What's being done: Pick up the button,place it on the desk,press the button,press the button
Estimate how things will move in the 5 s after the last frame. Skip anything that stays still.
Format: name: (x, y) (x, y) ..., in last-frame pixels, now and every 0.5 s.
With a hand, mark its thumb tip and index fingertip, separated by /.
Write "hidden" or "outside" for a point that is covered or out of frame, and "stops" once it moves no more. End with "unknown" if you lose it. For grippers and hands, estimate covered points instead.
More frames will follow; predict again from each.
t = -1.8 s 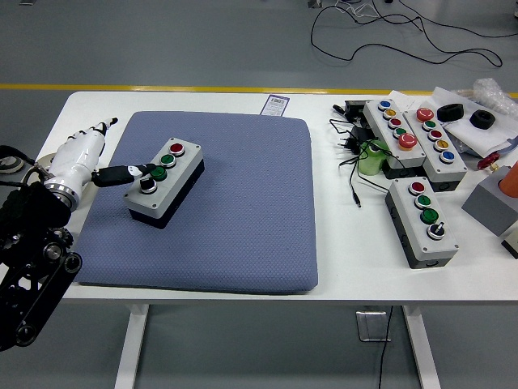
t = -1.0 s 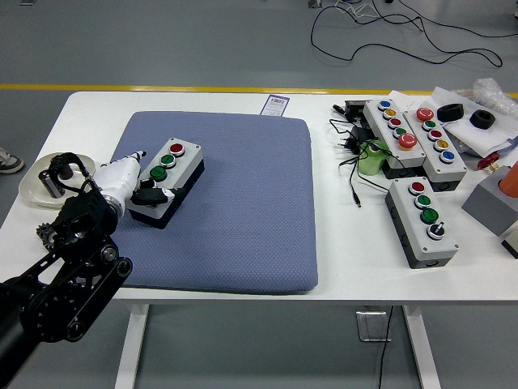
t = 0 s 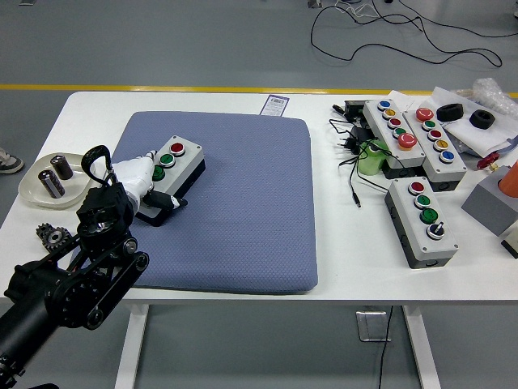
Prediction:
grey four-control button box: (164, 181) (164, 179) (176, 174) (202, 182) (214, 206) (211, 216) (210, 221) stops
white five-fingered robot hand: (186, 203)/(155, 154) (180, 200)/(148, 155) (185, 196)/(158, 150) (202, 208)/(195, 154) (209, 233)/(215, 178) (208, 242)/(214, 188) (207, 246)/(216, 193) (206, 245)/(218, 187) (218, 209)/(220, 135) (228, 178)/(216, 156) (232, 192)/(221, 187)

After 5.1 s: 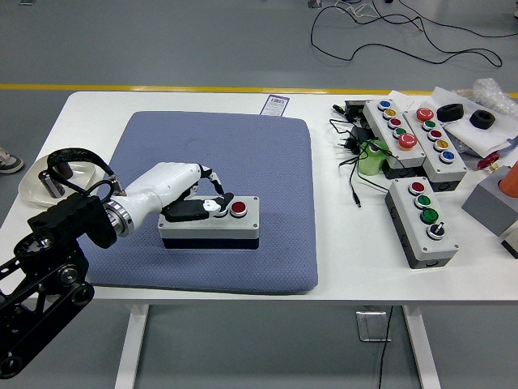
white five-fingered robot hand: (232, 196)/(223, 193) (233, 203)/(224, 199) (231, 212)/(222, 205) (232, 208)/(223, 200) (243, 208)/(234, 200) (249, 216)/(239, 207) (244, 210)/(233, 203) (179, 110)/(171, 86) (112, 86)/(111, 77) (118, 89)/(114, 80) (118, 90)/(115, 80)

